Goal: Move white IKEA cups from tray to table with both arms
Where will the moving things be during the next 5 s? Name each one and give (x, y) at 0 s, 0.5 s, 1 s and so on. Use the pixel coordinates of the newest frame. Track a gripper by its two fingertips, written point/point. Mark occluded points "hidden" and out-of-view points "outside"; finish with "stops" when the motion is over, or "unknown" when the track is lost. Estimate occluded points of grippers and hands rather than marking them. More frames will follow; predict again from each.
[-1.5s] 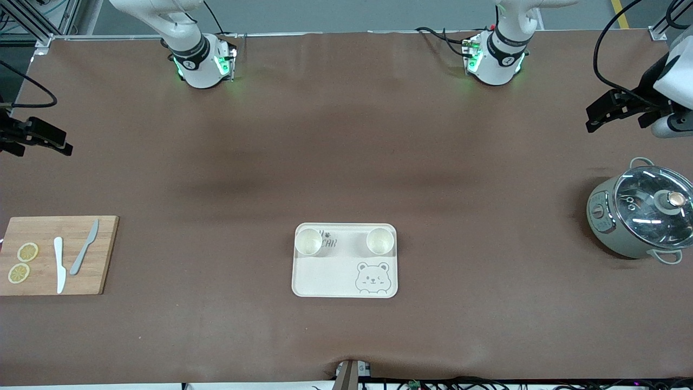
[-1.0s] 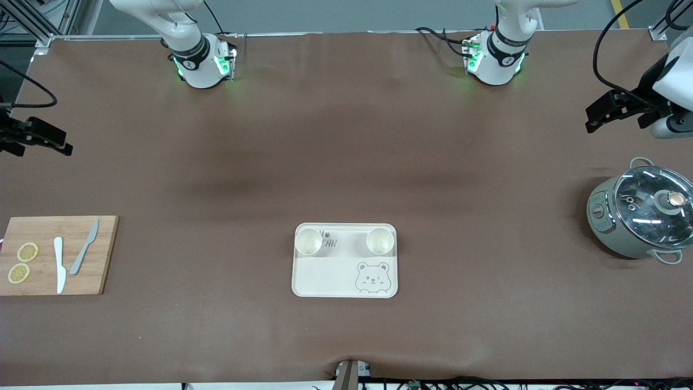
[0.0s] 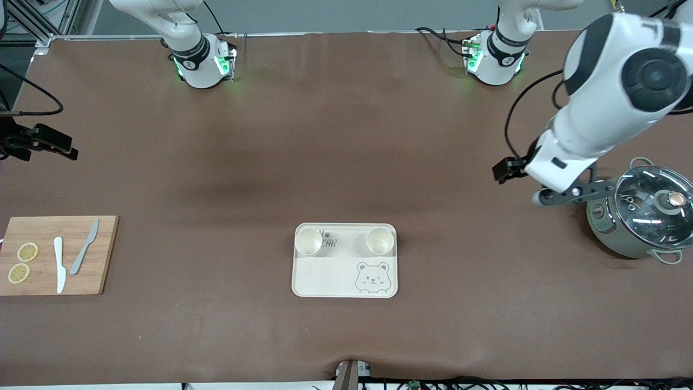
white cup: (380, 241) (380, 241) (380, 241) (380, 241) (380, 241) (378, 241) (378, 243) (396, 253) (442, 260) (500, 259) (512, 254)
robot's left gripper: (502, 180)/(542, 174) (439, 207)/(475, 200) (413, 228)/(446, 222) (383, 242)/(413, 239) (381, 244)/(405, 242) (381, 243)/(395, 241) (386, 242)/(387, 241) (396, 256)/(397, 256) (461, 261)/(462, 261) (513, 261)/(514, 261) (525, 253)/(526, 253)
robot's right gripper: (32, 157)/(75, 156) (33, 158)/(76, 157) (44, 166)/(85, 165) (55, 179)/(95, 178) (77, 208)/(115, 207) (105, 233)/(140, 231) (145, 238)/(177, 238) (220, 234)/(250, 240) (257, 233)/(285, 242) (275, 229)/(299, 239) (283, 231)/(303, 240)

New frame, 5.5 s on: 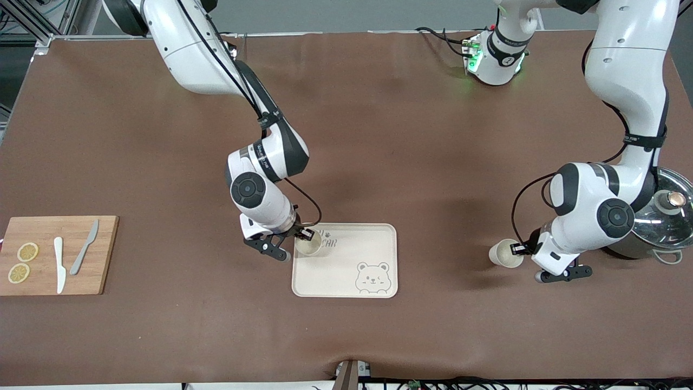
white cup: (309, 242) (293, 245) (253, 233) (188, 212) (141, 205) (153, 208) stops
robot's left gripper: (518, 253)/(519, 253) (521, 254)/(525, 253) (516, 258)/(541, 254) (516, 247)/(549, 244) (516, 247)/(550, 243) (533, 238)/(569, 235) (555, 227)/(594, 223) (597, 191)/(639, 183) (607, 155)/(652, 148) (595, 132)/(642, 128) (591, 129)/(638, 126)
robot's right gripper: (298, 234)/(303, 237) (296, 239)/(296, 239) (238, 234)/(239, 234) (174, 210)/(174, 210) (128, 204)/(128, 204) (140, 206)/(141, 206) (137, 204)/(147, 204) (99, 210)/(127, 210) (61, 207)/(93, 205) (27, 175)/(66, 175) (12, 147)/(57, 146)

